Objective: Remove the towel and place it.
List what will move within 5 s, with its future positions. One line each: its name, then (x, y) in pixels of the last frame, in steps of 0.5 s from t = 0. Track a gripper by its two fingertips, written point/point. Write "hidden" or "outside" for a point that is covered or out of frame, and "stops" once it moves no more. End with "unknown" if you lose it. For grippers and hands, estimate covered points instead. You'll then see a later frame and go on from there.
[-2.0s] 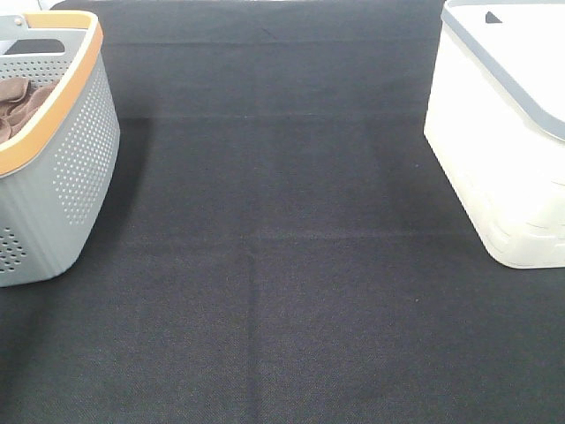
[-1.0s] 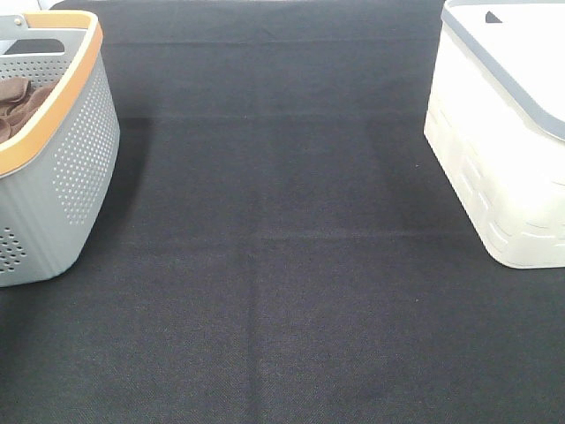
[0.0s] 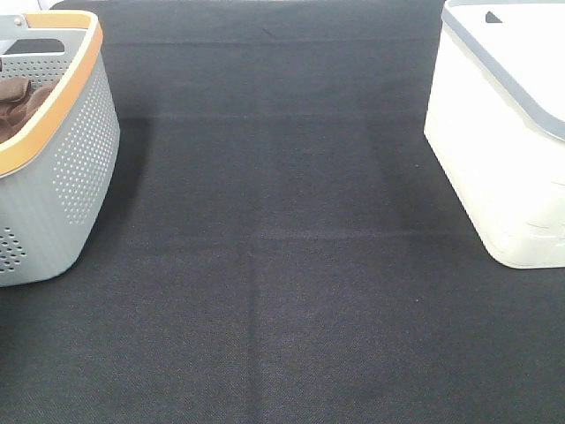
brown towel: (12, 117) (12, 117) (11, 114) (15, 85) (12, 66) (29, 36) (111, 37) (206, 45) (232, 53) (232, 57) (233, 49)
right gripper: outside outside outside outside outside outside outside (226, 90)/(237, 117) (230, 104)/(241, 130) (260, 133)/(269, 156) (295, 133)/(303, 155)

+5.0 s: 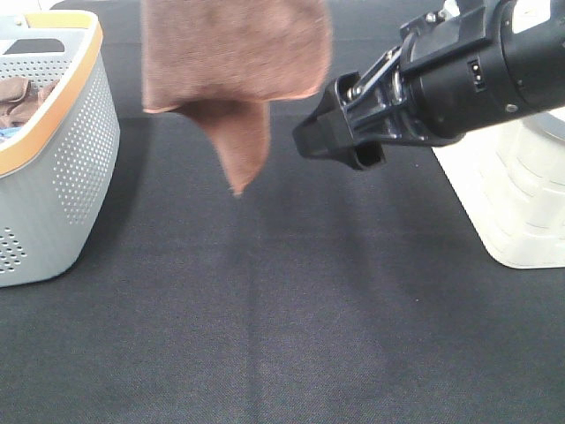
brown towel: (233, 49) (223, 58) (238, 53) (232, 60) (238, 55) (230, 60) (233, 60) (264, 99) (273, 111) (282, 55) (294, 55)
right gripper: (295, 133)/(303, 155) (281, 111)/(287, 134) (273, 139)/(281, 163) (265, 120)/(273, 143) (270, 62)/(275, 88) (279, 57)/(284, 84) (303, 57)/(307, 81) (334, 88)/(339, 106) outside outside outside

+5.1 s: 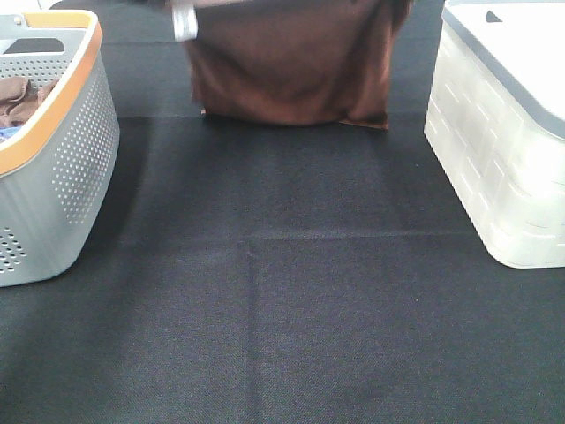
brown towel: (296, 55) (294, 99) (292, 143) (291, 181) (291, 208) (289, 223) (286, 224) (284, 225) (284, 225) (283, 220) (281, 231)
left gripper: outside outside outside (146, 199)/(158, 203) (146, 227)/(164, 235) (139, 227)/(195, 246) (146, 202)/(203, 220) (167, 179)/(224, 193) (180, 230)/(231, 242) (182, 257)/(231, 270) (182, 257)/(231, 270)
right gripper: outside outside outside (409, 210)/(427, 205) (394, 253)/(436, 241) (387, 275)/(451, 259) (376, 256)/(441, 245) (369, 246)/(436, 237) (365, 243)/(433, 235) (369, 222)/(436, 214) (394, 181)/(464, 173)

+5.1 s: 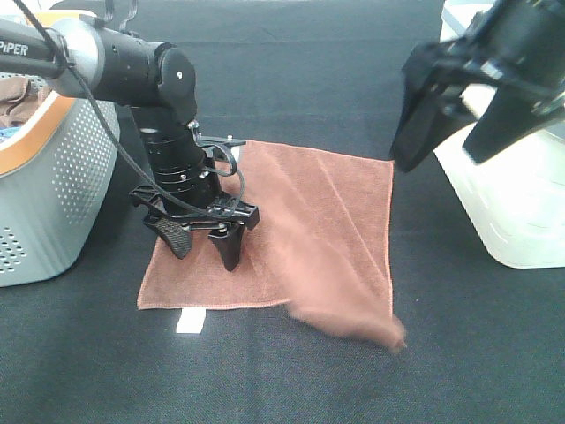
left gripper: (182, 257)/(231, 270) (160, 239)/(215, 252) (126, 53)/(194, 66) outside outside outside outside outside outside outside outside
right gripper: (403, 170)/(474, 162) (457, 113)/(539, 110) outside outside outside outside outside outside outside outside outside

